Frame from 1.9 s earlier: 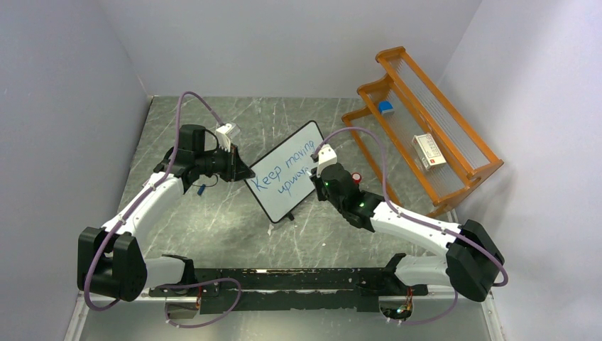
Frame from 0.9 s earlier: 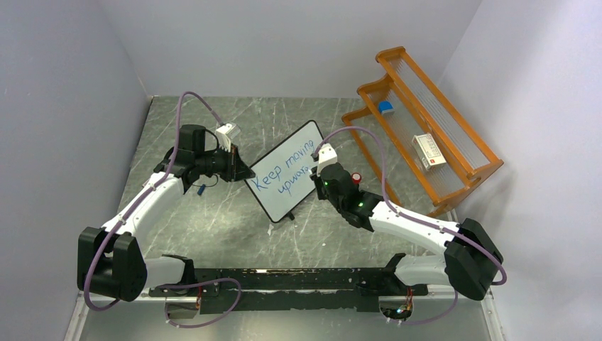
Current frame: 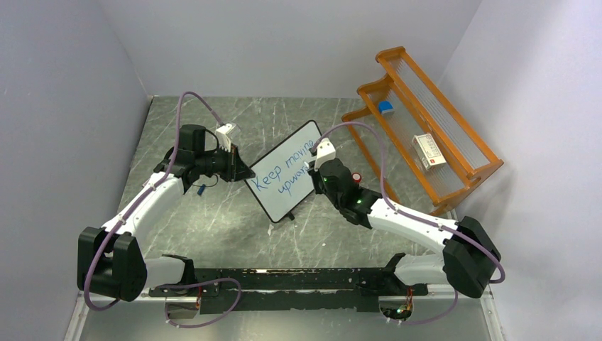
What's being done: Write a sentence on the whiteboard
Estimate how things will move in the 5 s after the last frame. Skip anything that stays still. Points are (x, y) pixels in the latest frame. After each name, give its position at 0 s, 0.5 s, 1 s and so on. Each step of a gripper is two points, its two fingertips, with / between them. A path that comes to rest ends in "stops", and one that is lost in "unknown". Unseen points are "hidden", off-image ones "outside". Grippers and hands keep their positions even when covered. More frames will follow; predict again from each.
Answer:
white marker pen: (317, 172) (318, 174) (320, 177) (321, 178) (323, 176) (324, 175) (328, 174) (333, 173) stops
robot's left gripper: (253, 174)/(253, 174) (253, 174)/(253, 174) (253, 174)/(253, 174) (253, 174)/(253, 174) (253, 174)/(253, 174) (253, 174)/(253, 174) (247, 169)/(252, 170) (215, 155)/(232, 158) (197, 179)/(214, 178) (195, 191)/(207, 190) (203, 191)/(209, 191)
robot's right gripper: (312, 172)/(315, 171) (313, 174)/(316, 173) (316, 179)/(319, 178) (318, 179)/(320, 178) (319, 176)/(322, 175) (319, 175)/(321, 174) (326, 169)/(329, 168) (331, 170)/(334, 170) stops

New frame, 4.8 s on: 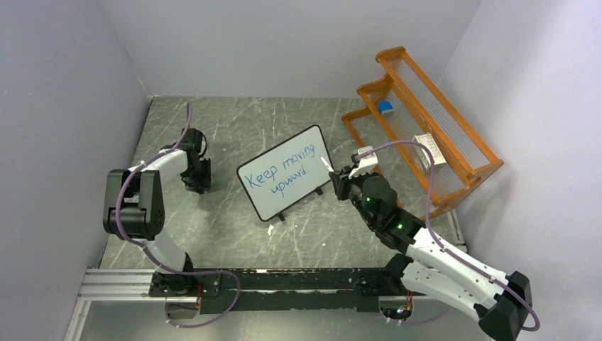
white marker pen: (334, 173) (334, 173) (334, 173) (327, 171) (321, 167) (310, 171) (298, 176) (291, 178) (290, 179) (289, 180) (286, 183)
robot's left gripper: (200, 191)/(208, 190) (204, 192)/(209, 192) (206, 191)/(208, 190) (202, 173)/(204, 172) (216, 141)/(218, 142) (244, 163)/(245, 166) (251, 170)/(251, 173) (254, 173)/(254, 176) (254, 173)/(254, 176) (254, 174)/(254, 177) (255, 181)/(255, 183)
robot's right gripper: (332, 171)/(334, 170) (332, 171)/(334, 170) (331, 171)/(334, 171) (325, 174)/(327, 173) (322, 165)/(324, 163) (310, 172)/(311, 170) (297, 180)/(298, 177) (293, 180)/(294, 177) (292, 180)/(293, 178) (291, 180)/(292, 178) (287, 184)/(288, 182)

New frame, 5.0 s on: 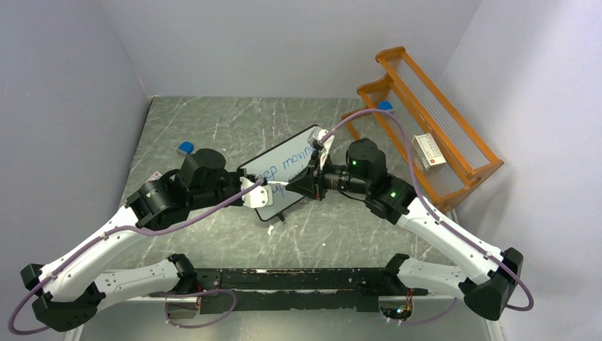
white marker pen: (286, 184) (287, 187) (287, 184) (290, 186) (294, 189) (295, 190) (297, 206) (301, 228) stops
blue marker cap: (263, 181) (266, 185) (266, 179) (271, 182) (276, 186) hidden hidden (283, 229) stops
robot's left gripper: (255, 181)/(256, 184) (259, 187)/(259, 190) (260, 174)/(263, 185) (266, 175)/(268, 190) (268, 179)/(269, 189) (268, 189)/(268, 192) (261, 175)/(265, 188) (220, 161)/(247, 179) (211, 164)/(243, 172) (176, 158)/(209, 157) (146, 167)/(180, 161)
robot's right gripper: (287, 184)/(288, 182) (283, 188)/(284, 186) (285, 184)/(286, 182) (287, 184)/(289, 182) (288, 189)/(289, 187) (285, 191)/(285, 188) (289, 195)/(290, 193) (298, 227)/(300, 226) (300, 228)/(309, 224) (330, 166)/(359, 167) (380, 158)/(412, 165)

